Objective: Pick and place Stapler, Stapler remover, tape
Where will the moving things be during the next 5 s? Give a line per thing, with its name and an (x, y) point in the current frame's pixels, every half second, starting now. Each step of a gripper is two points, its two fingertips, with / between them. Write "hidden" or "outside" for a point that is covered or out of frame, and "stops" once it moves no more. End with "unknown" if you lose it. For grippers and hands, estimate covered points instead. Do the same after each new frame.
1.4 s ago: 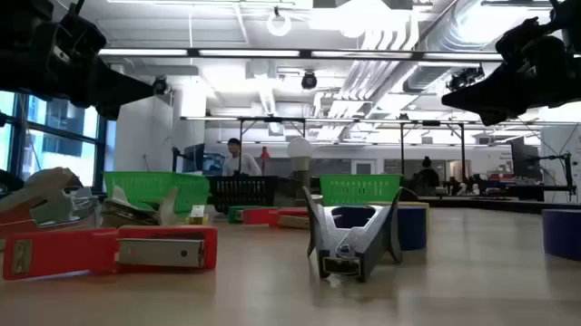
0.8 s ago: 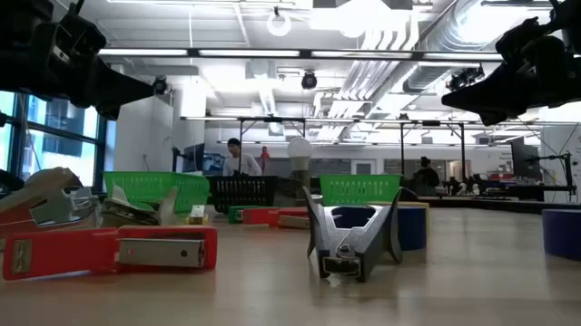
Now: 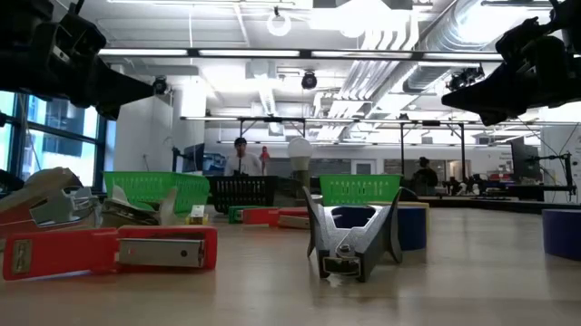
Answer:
yellow tape roll: (398, 218) (398, 218) (398, 218) (398, 218) (398, 218) (398, 218) (398, 218) (389, 208) (346, 158) (303, 109) (281, 125)
robot's right gripper: (440, 104)/(440, 104) (440, 104)/(440, 104) (440, 91)/(440, 92) (441, 51)/(439, 55) (425, 39)/(416, 47) (401, 86)/(388, 90) (418, 170)/(399, 168) (422, 233)/(401, 225) (360, 184)/(358, 183) (277, 83)/(277, 82) (271, 137)/(272, 137)

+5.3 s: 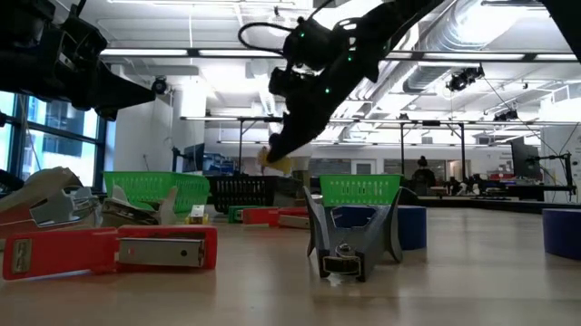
yellow tape roll: (275, 162) (254, 178) (245, 185) stops
robot's left gripper: (152, 96)/(152, 96) (152, 96)/(152, 96) (150, 98)/(150, 98) (148, 97)/(148, 97) (148, 97)/(148, 97) (147, 95)/(147, 95) (147, 97)/(147, 97) (145, 97)/(145, 97) (140, 95)/(140, 95) stops
robot's right gripper: (266, 163)/(266, 163) (257, 141)/(262, 141) (355, 73)/(349, 85) (503, 131)/(485, 143) outside/(565, 176) (383, 148)/(373, 160) (320, 185)/(312, 187) (303, 218)/(291, 219) (290, 215)/(289, 215) (292, 205)/(292, 205) (303, 208)/(303, 208)

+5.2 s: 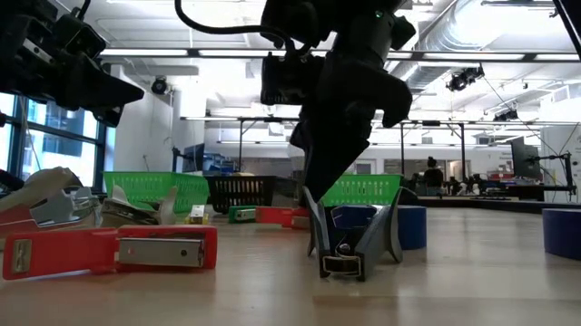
red stapler: (293, 217) (301, 218) (312, 216) (320, 176) (341, 166) (354, 193) hidden hidden hidden hidden hidden
green stapler: (257, 214) (257, 214) (257, 214) (257, 214) (257, 214) (257, 214) (257, 214) (257, 214) (257, 214) (256, 201) (279, 143)
robot's right gripper: (306, 209)/(306, 209) (317, 213)/(315, 215) (320, 229)/(319, 230) (329, 162)/(329, 161) (355, 174)/(356, 173) (350, 178)/(354, 172) (288, 155)/(283, 153) (259, 167)/(251, 163) (260, 229)/(249, 219) (252, 219)/(250, 217) (286, 131)/(286, 129)

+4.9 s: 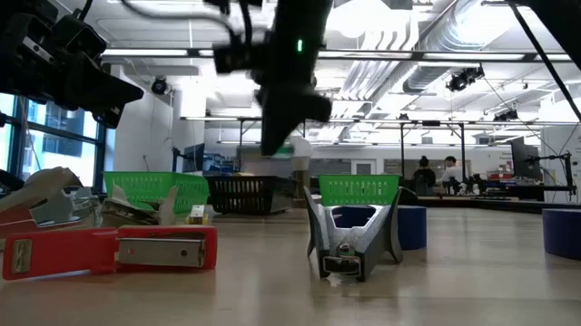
green stapler: (268, 150) (325, 114) (338, 156) (349, 190) hidden hidden hidden hidden hidden hidden hidden
robot's right gripper: (271, 151)/(271, 149) (334, 123)/(335, 122) (365, 172)/(366, 171) (343, 175)/(349, 171) (320, 96)/(295, 98) (325, 101)/(282, 81) (388, 119)/(318, 83) (320, 126)/(251, 98) (366, 193)/(283, 161) (367, 227)/(284, 199) (380, 229)/(296, 200)

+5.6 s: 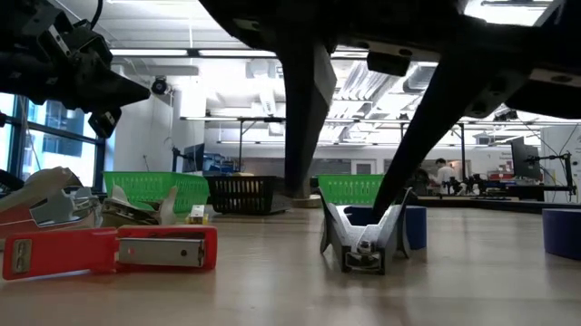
grey and black staple remover: (365, 234) (365, 234) (369, 233) (381, 233) (395, 233) (403, 232) (396, 226) hidden hidden hidden hidden
robot's left gripper: (145, 94)/(145, 94) (144, 94)/(144, 94) (142, 94)/(142, 94) (141, 96)/(141, 96) (142, 96)/(142, 96) (142, 96)/(142, 96) (142, 96)/(142, 96) (137, 91)/(137, 91) (128, 29)/(128, 29) outside (143, 8)/outside
robot's right gripper: (373, 207)/(297, 180) (403, 210)/(320, 184) (405, 266)/(319, 238) (402, 265)/(336, 245) (417, 266)/(354, 247) (424, 263)/(364, 243) (387, 246)/(366, 237) (257, 56)/(248, 51) outside outside outside

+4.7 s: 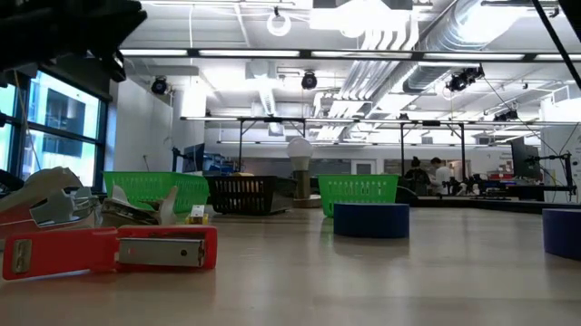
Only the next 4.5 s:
robot's left gripper: (143, 11)/(137, 3) (145, 12)/outside outside outside outside outside outside outside (183, 27)/(181, 24) (194, 44)/(194, 43)

